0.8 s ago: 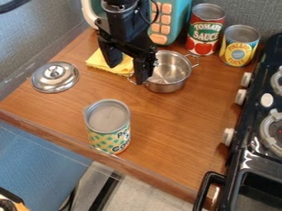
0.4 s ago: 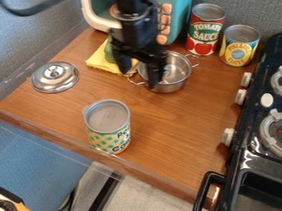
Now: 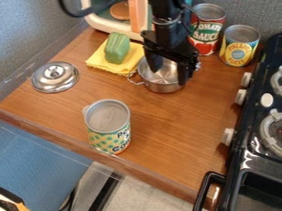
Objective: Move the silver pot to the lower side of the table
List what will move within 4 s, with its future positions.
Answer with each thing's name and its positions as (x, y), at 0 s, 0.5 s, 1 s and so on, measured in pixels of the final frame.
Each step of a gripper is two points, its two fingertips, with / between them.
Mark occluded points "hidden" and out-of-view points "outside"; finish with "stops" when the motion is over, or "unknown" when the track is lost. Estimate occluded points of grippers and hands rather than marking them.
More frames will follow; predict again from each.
silver pot: (164, 71) (164, 71) (164, 71) (162, 63) (130, 34) (94, 53) (74, 73) (78, 89) (73, 96)
black robot gripper: (155, 72)/(182, 85) (162, 80)/(181, 91) (169, 88)/(180, 97) (179, 73)/(186, 78) (153, 41)/(159, 44) (118, 63)/(123, 67) (98, 83)/(103, 87) (98, 97)/(105, 101) (92, 103)/(103, 107)

